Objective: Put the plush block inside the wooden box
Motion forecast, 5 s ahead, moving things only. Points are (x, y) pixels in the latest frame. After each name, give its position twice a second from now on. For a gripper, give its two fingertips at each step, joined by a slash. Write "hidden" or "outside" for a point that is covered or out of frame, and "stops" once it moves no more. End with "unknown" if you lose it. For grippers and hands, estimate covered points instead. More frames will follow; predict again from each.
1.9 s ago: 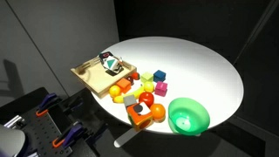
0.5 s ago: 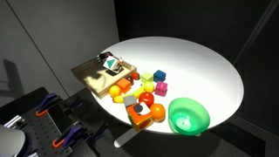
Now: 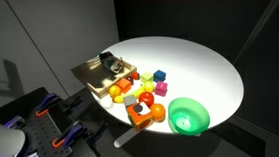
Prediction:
gripper: outside (106, 17)/(92, 12) (126, 38)/(113, 32) (132, 56)/(118, 48) (132, 60)/(119, 52) (133, 67)/(120, 58) (139, 93)/(128, 81) (143, 110)/(134, 94) (146, 115)/(136, 99) (146, 118)/(135, 103) (144, 123)/(135, 108)

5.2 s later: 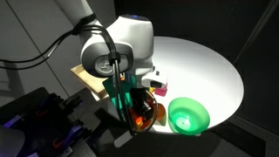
orange plush block: (140, 117) (136, 110) (131, 93) (121, 82) (112, 77) (111, 76) (109, 74) (104, 69) (94, 64) (85, 63) (83, 65)
gripper: (144, 121)/(135, 109) (139, 111)/(132, 104) (134, 91)/(127, 87) (122, 79)/(115, 77) (114, 74)/(108, 72) (113, 73)/(107, 72) (113, 73)/(107, 71) (106, 67)/(100, 66) (95, 60)/(89, 60) (87, 60)/(81, 60) (84, 63)/(79, 62)

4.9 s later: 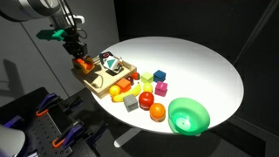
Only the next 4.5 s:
gripper: (85, 63)/(80, 62) (83, 64)/(79, 63) (86, 64)/(79, 62) (87, 60)/(76, 58) (87, 53)/(76, 51) (88, 50)/(77, 48) (85, 48)/(74, 45) (81, 41)/(69, 38) (81, 30)/(69, 27) (80, 27)/(68, 24)

